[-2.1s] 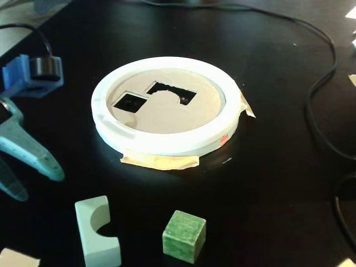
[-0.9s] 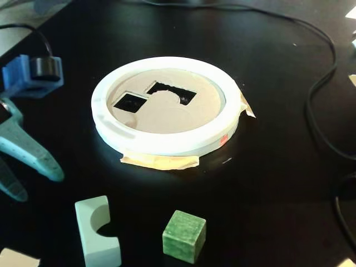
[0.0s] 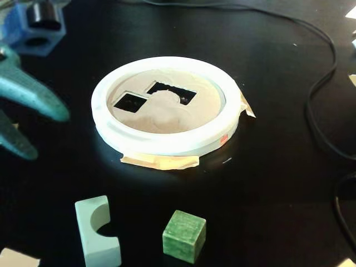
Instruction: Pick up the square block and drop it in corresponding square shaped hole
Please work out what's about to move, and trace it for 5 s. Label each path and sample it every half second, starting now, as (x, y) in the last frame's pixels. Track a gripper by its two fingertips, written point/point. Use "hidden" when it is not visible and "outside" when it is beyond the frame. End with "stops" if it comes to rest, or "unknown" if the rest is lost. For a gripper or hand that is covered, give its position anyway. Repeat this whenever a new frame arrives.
green wooden cube: (184, 236) (184, 236) (184, 236) (184, 236) (179, 234) (167, 229) (164, 161) (166, 52) (134, 52) (112, 81) (129, 85)
gripper: (47, 161)/(77, 131) (125, 158)/(181, 151) (154, 191)/(215, 204) (149, 215)/(208, 235) (152, 228)/(209, 250) (153, 230)/(174, 238) (143, 206)/(164, 214) (162, 62)/(181, 60) (127, 57)/(145, 59) (101, 85)/(118, 89) (124, 96)/(140, 99)

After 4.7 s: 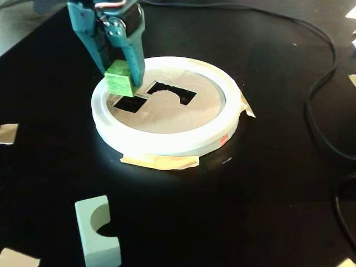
green wooden cube: (123, 78) (133, 90) (134, 95) (132, 97) stops
gripper: (115, 83)/(132, 85) (129, 98)/(145, 101) (127, 100)/(162, 106) (100, 78)/(140, 87) (124, 88)/(165, 95) (129, 94)/(169, 100) (129, 107)/(168, 114) (103, 70)/(145, 76) (61, 82)/(106, 81) (31, 144)/(55, 117) (26, 181)/(55, 165)

